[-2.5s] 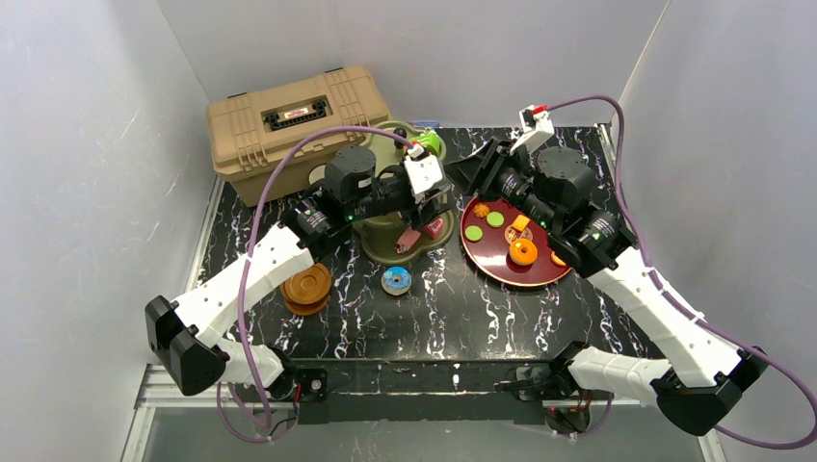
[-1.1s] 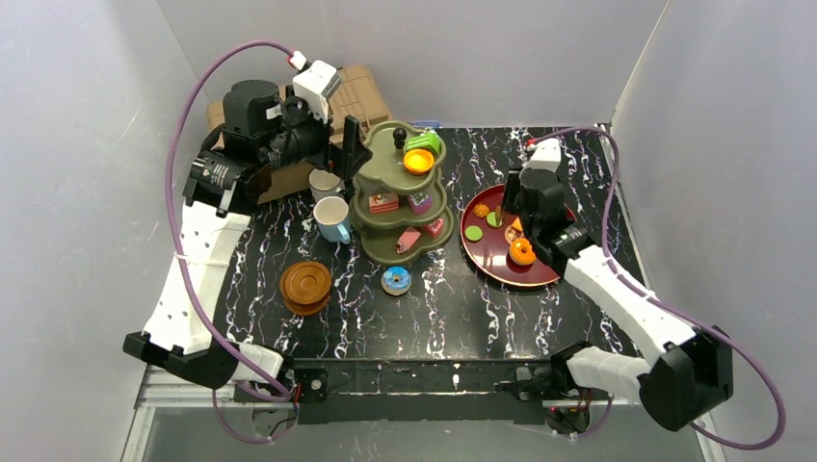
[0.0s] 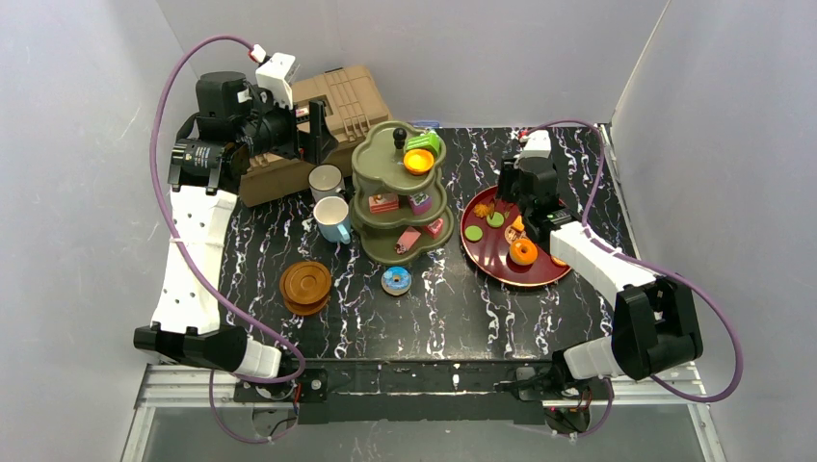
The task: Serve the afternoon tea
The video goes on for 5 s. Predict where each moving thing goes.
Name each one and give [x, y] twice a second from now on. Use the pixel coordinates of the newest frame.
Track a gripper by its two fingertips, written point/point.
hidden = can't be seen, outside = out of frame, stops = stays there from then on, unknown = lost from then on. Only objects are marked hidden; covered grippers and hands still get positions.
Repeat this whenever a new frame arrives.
metal serving tongs: [499, 197] [499, 197] [498, 198] [498, 200] [499, 203] [497, 202] [496, 204] [493, 205] [490, 208] stops
green macaron: [495, 219] [495, 219] [494, 217] [494, 216] [494, 214] [488, 215] [478, 217] stops
robot's right gripper: [501, 177]/[517, 177] [499, 180]/[515, 180] [497, 178]/[514, 178] [497, 179]/[513, 179] [499, 182]/[509, 181] [499, 172]/[509, 172] [496, 184]/[505, 183] [488, 184]/[503, 185] [479, 189]/[497, 189] [478, 195]/[495, 194] [475, 197]/[490, 195]

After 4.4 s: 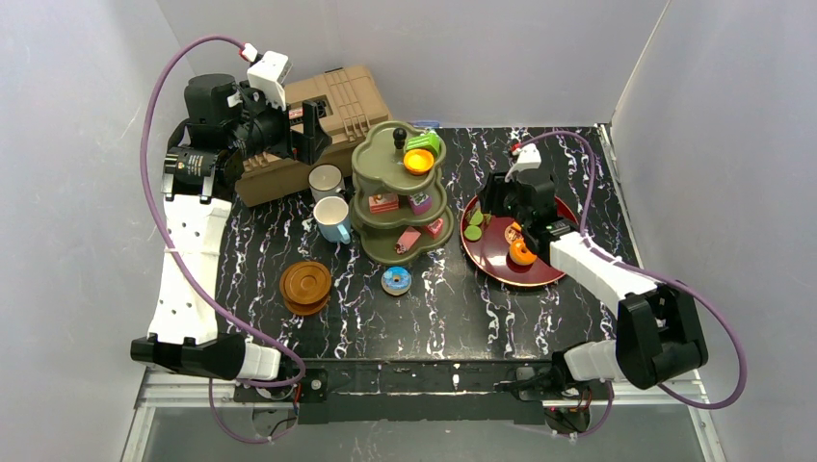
metal serving tongs: [488, 209] [486, 212] [484, 214] [486, 214] [484, 172] [464, 145] [420, 139] [407, 138] [401, 139] stops
green macaron: [474, 234] [477, 235] [480, 237] [483, 237] [470, 193] [450, 165] [407, 166] [395, 165] [389, 164] stops
robot's right gripper: [479, 193]/[496, 193] [475, 197]/[489, 195] [480, 201]/[494, 198] [482, 199]/[497, 196] [479, 154]/[494, 150] [476, 120]/[491, 116] [432, 116]/[447, 110] [402, 116]/[416, 110] [393, 120]/[407, 113] stops

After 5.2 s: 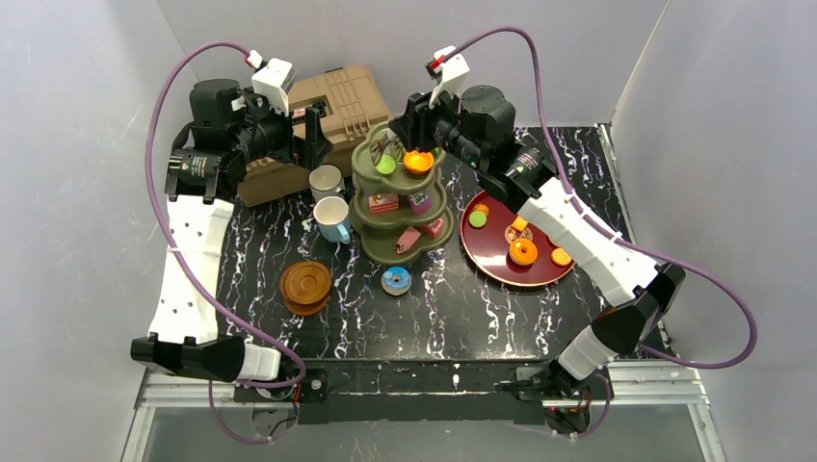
metal serving tongs: [397, 139] [395, 145] [393, 149] [392, 150] [390, 151] [392, 149] [396, 145] [400, 142] [425, 138] [448, 135] [460, 135]
robot's left gripper: [293, 130]/[331, 144] [293, 130]/[332, 144] [293, 130]/[332, 144] [302, 133]/[338, 148] [366, 141]/[392, 177] [387, 137]/[403, 166] [395, 145]/[400, 155] [395, 141]/[401, 151] [405, 139]/[410, 149] [423, 147]/[428, 158] [425, 149]/[430, 159]
robot's right gripper: [391, 122]/[405, 115] [388, 123]/[405, 114] [389, 120]/[402, 114] [387, 120]/[399, 113] [387, 120]/[400, 113] [392, 117]/[404, 110] [393, 118]/[405, 112] [389, 120]/[415, 107] [400, 130]/[433, 119] [415, 138]/[441, 132] [422, 153]/[451, 151]

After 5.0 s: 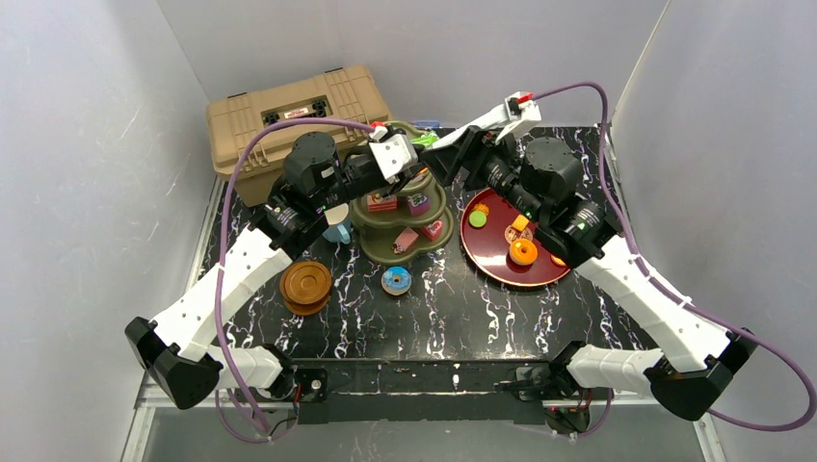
metal serving tongs: [460, 135] [462, 133] [459, 135] [453, 138] [452, 136] [451, 138] [457, 151] [470, 165] [484, 179] [498, 193] [508, 197]
robot's left gripper: [425, 148]/[430, 159] [425, 151]/[430, 162] [423, 152]/[428, 163] [423, 151]/[435, 182] [433, 163]/[439, 179] [434, 164]/[439, 173] [436, 165]/[442, 174] [432, 157]/[446, 177] [411, 147]/[439, 189] [388, 154]/[419, 193] [346, 152]/[382, 175]
robot's right gripper: [422, 153]/[450, 151] [427, 139]/[448, 143] [436, 130]/[446, 134] [432, 140]/[436, 141] [431, 143]/[435, 143] [429, 140]/[444, 140] [430, 138]/[441, 139] [432, 138]/[437, 138] [461, 152]/[469, 151] [491, 167]/[500, 166] [512, 169]/[524, 168]

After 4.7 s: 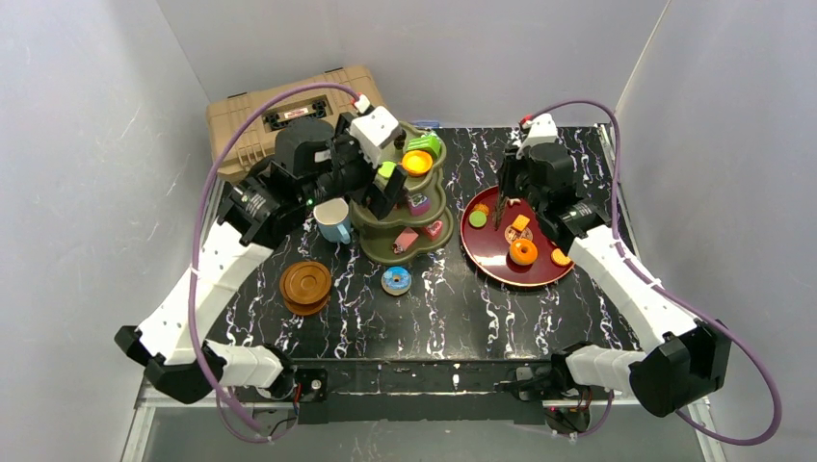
metal serving tongs: [503, 199] [512, 196] [515, 199] [523, 213] [529, 216] [533, 218] [507, 198] [478, 175] [471, 165] [467, 156] [463, 148]
square orange biscuit: [521, 222] [521, 222] [521, 222] [524, 225] [529, 229] [536, 233] stops
robot's left gripper: [373, 154]/[406, 188] [340, 150]/[376, 172] [322, 140]/[360, 157] [321, 138]/[358, 154] [321, 134]/[358, 150] [321, 133]/[358, 149] [340, 147]/[370, 169] [411, 181]/[423, 219] [459, 183]/[470, 221] [462, 200]/[465, 207] [446, 176]/[451, 183]
robot's right gripper: [500, 171]/[509, 170] [517, 166]/[529, 167] [522, 172]/[539, 173] [531, 172]/[547, 175] [535, 180]/[545, 181] [534, 179]/[542, 178] [520, 161]/[528, 159] [489, 132]/[494, 128] [475, 149]/[476, 142] [465, 146]/[471, 130] [469, 144]/[492, 145]

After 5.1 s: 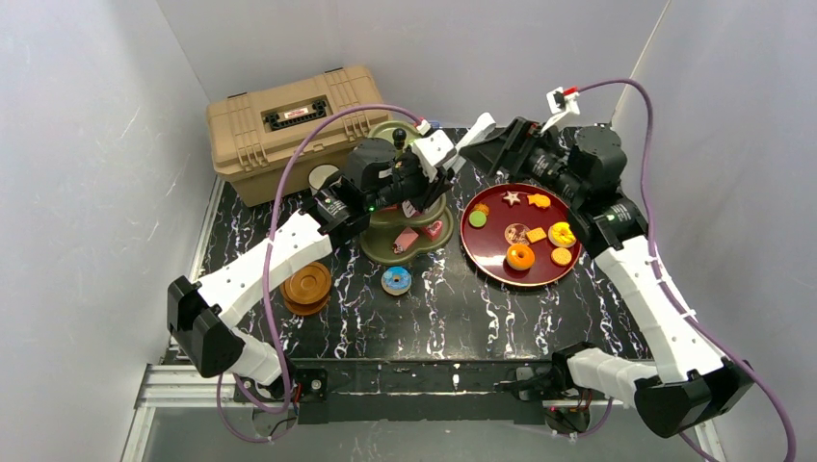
metal serving tongs: [462, 147] [459, 161] [457, 175] [466, 188] [496, 199] [523, 209] [520, 203] [508, 199] [486, 200] [482, 199] [486, 191]
orange donut with white icing: [520, 257] [520, 257] [520, 257] [517, 255] [498, 239] [481, 225] stops
robot's left gripper: [447, 176]/[452, 183] [447, 175]/[453, 183] [443, 168]/[456, 185] [433, 167]/[459, 205] [402, 164]/[431, 196] [389, 155]/[420, 184] [389, 154]/[419, 183] [418, 181]/[440, 215] [454, 190]/[466, 227] [479, 209]/[482, 222] [466, 207]/[469, 213]
robot's right gripper: [462, 148]/[485, 149] [435, 152]/[457, 154] [439, 156]/[448, 158] [474, 160]/[486, 160] [520, 177]/[542, 178] [532, 174]/[547, 174] [525, 175]/[537, 175] [520, 167]/[531, 165] [495, 172]/[502, 166] [491, 176]/[497, 169] [498, 171]/[506, 164]

